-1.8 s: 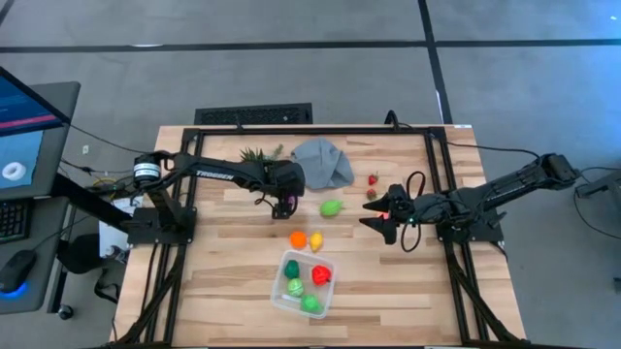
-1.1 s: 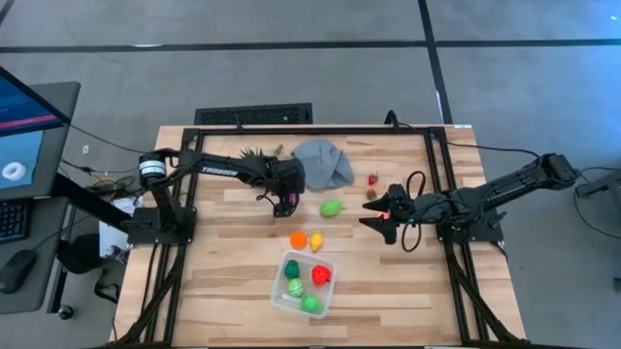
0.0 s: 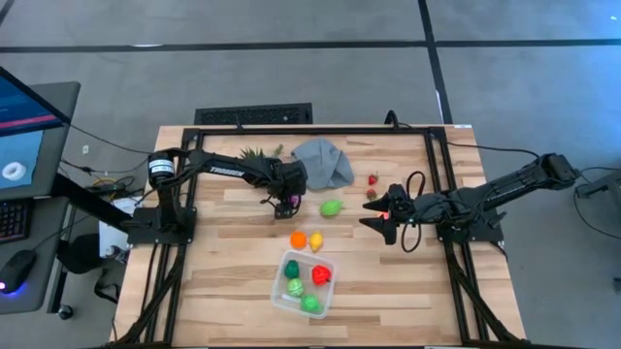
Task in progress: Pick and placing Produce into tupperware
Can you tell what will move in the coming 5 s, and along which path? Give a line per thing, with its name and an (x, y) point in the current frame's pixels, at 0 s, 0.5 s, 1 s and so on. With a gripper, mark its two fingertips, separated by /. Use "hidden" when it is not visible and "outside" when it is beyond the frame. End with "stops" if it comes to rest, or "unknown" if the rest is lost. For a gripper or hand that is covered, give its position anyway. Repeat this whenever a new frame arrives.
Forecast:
purple striped onion: (292, 201) (293, 201) (298, 201) (303, 202) (304, 206) (300, 206) (292, 206) (285, 225) (284, 243) (301, 265) (304, 269)
robot's left gripper: (290, 192)/(290, 205) (289, 193)/(291, 205) (297, 190)/(298, 202) (305, 191)/(305, 205) (304, 198)/(304, 212) (306, 197)/(306, 212) (295, 197)/(297, 211) (291, 221)/(293, 236) (288, 237)/(291, 251) (306, 259)/(308, 272) (311, 270)/(314, 284)

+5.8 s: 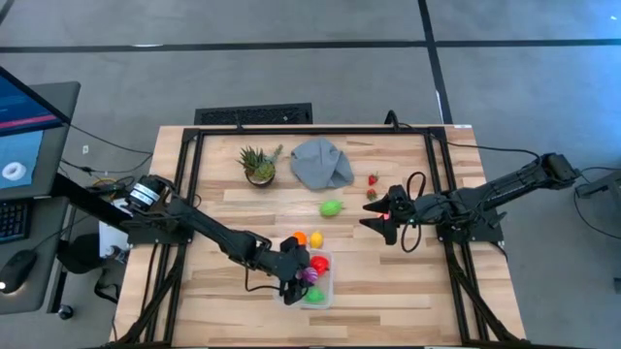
robot's left gripper: (311, 269)/(313, 283) (310, 266)/(312, 283) (307, 263)/(308, 284) (282, 222)/(286, 244) (268, 211)/(266, 232) (270, 212)/(259, 229) (285, 212)/(271, 226) (290, 219)/(275, 231) (297, 225)/(282, 237) stops

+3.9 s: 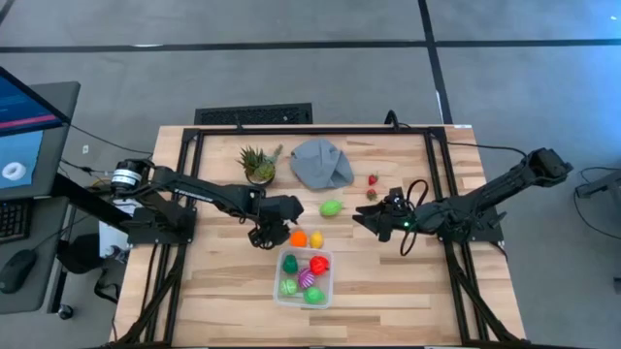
robot's left gripper: (296, 224)/(281, 236) (297, 225)/(283, 238) (297, 226)/(282, 238) (303, 230)/(287, 241) (305, 233)/(289, 244) (305, 235)/(289, 246) (304, 236)/(289, 246) (301, 236)/(288, 245) (300, 236)/(287, 245) (301, 236)/(286, 246) (297, 238)/(281, 247)

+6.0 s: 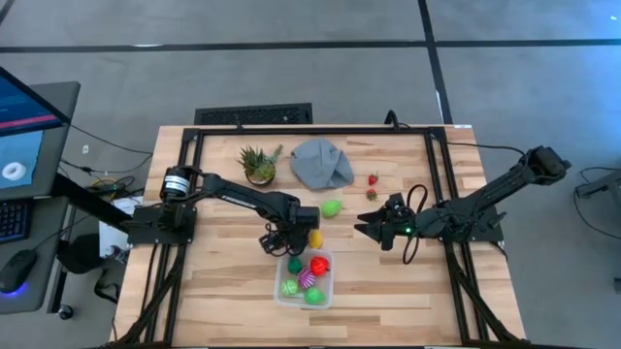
orange: hidden hidden (301, 216) (299, 216) (293, 219) (295, 203) (284, 188) (275, 196) (266, 209) (258, 222) (262, 235)
robot's left gripper: (297, 233)/(285, 242) (301, 222)/(291, 231) (305, 212)/(296, 222) (304, 214)/(294, 225) (291, 218)/(283, 229) (299, 200)/(292, 214) (290, 180)/(287, 197) (274, 181)/(274, 200) (265, 194)/(269, 213) (260, 210)/(267, 228) (266, 229)/(273, 246)

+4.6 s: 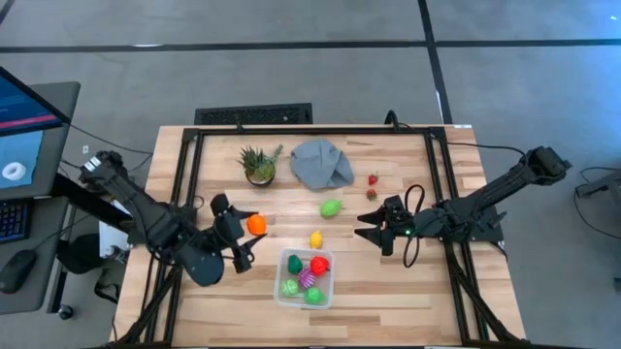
orange: (256, 225) (263, 238) (273, 253) (289, 271) (296, 276) stops
robot's left gripper: (259, 214)/(267, 232) (267, 232)/(274, 248) (275, 243)/(280, 259) (293, 266)/(295, 282) (300, 266)/(301, 283) (301, 264)/(301, 283) (297, 249)/(298, 268) (282, 224)/(285, 243) (277, 218)/(281, 236) stops
robot's right gripper: (355, 231)/(358, 218) (354, 230)/(356, 217) (352, 228)/(355, 215) (352, 228)/(355, 215) (353, 232)/(356, 218) (355, 237)/(357, 224) (363, 243)/(367, 228) (381, 229)/(388, 216) (393, 220)/(404, 208) (395, 214)/(408, 200) (394, 214)/(406, 199)

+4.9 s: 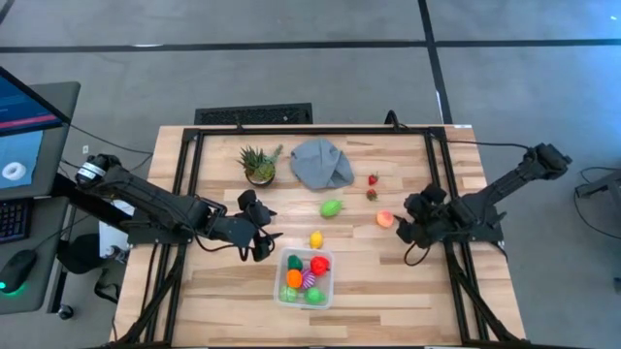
peach: (384, 218) (384, 218) (384, 218) (384, 218) (384, 218) (385, 218) (385, 218) (385, 218) (383, 218) (376, 225) (370, 235)
robot's right gripper: (394, 215)/(406, 199) (391, 212)/(404, 196) (385, 220)/(395, 200) (384, 220)/(394, 201) (382, 221)/(391, 201) (380, 225)/(389, 206) (379, 224)/(386, 208) (379, 222)/(386, 211) (377, 221)/(384, 210) (369, 229)/(374, 218) (363, 242)/(365, 230)

